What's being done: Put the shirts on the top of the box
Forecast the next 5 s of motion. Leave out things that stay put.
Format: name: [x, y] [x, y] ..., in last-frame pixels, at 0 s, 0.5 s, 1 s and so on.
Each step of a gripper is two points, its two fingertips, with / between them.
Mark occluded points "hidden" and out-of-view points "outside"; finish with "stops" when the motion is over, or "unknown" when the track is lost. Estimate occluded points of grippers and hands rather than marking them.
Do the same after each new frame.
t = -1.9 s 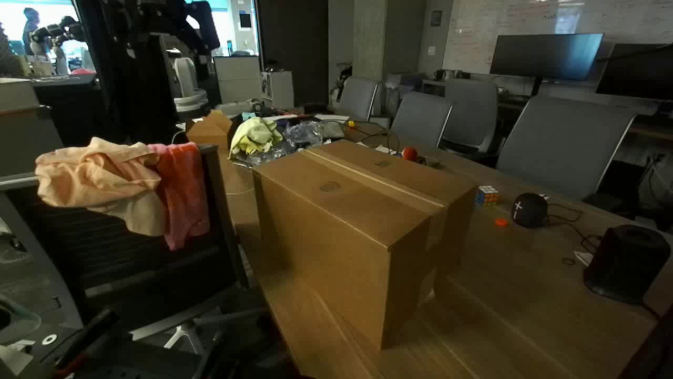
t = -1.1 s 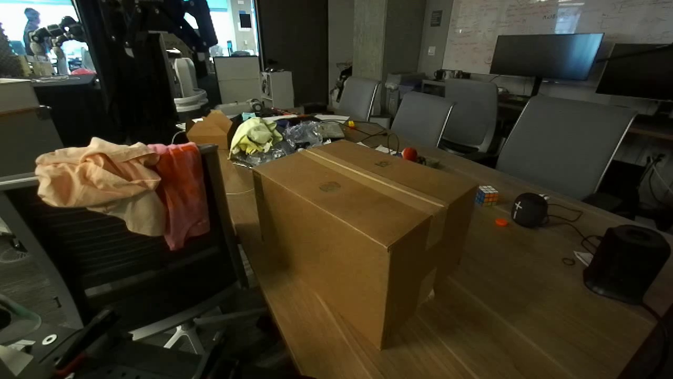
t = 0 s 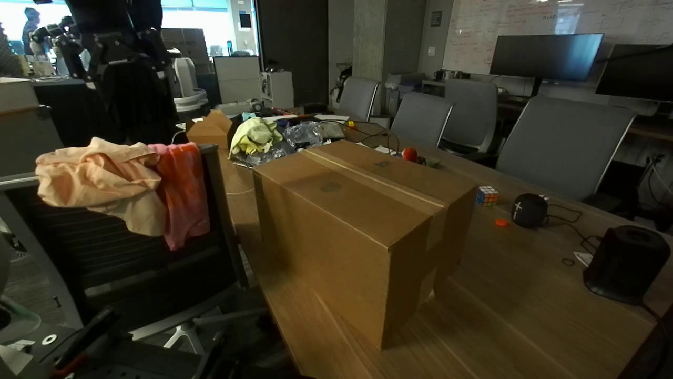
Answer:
peach shirt: [106, 182] [106, 182] [106, 182] [106, 182] [106, 183] [106, 184] [107, 184] [107, 184] [109, 177] [114, 166] [127, 151]
pink and orange shirt: [181, 192] [181, 192] [181, 192] [181, 192] [181, 192] [181, 193] [182, 192] [181, 191] [180, 183] [183, 162] [192, 125]
gripper: [163, 93]/[113, 102] [165, 99]/[118, 110] [163, 119]/[118, 128] [159, 139]/[115, 145] [157, 145]/[113, 150] [160, 152]/[116, 156] [155, 153]/[130, 155] [146, 153]/[145, 153] [150, 145]/[148, 145] [159, 100]/[158, 100] [170, 55]/[169, 56]

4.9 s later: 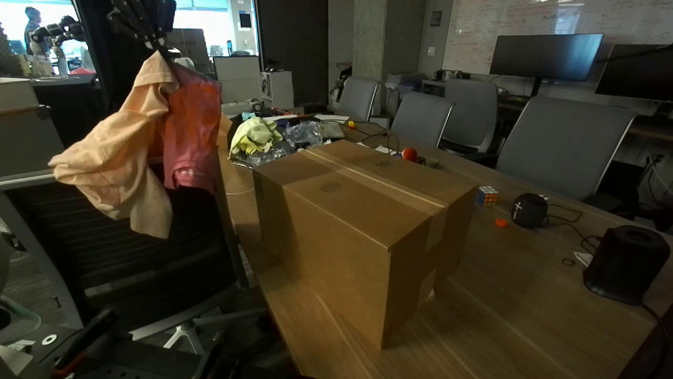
peach shirt: [124, 154] [148, 137] [203, 127] [256, 117] [267, 111] [277, 106] [287, 126] [295, 160] [297, 196] stops
pink and orange shirt: [190, 128] [205, 101] [251, 78] [294, 56] [302, 46] [311, 37] [320, 77] [337, 132] [357, 185] [357, 191] [357, 191]
gripper: [169, 60]/[168, 61] [181, 30]/[180, 30] outside outside outside outside outside [333, 21]/[332, 22] outside outside outside

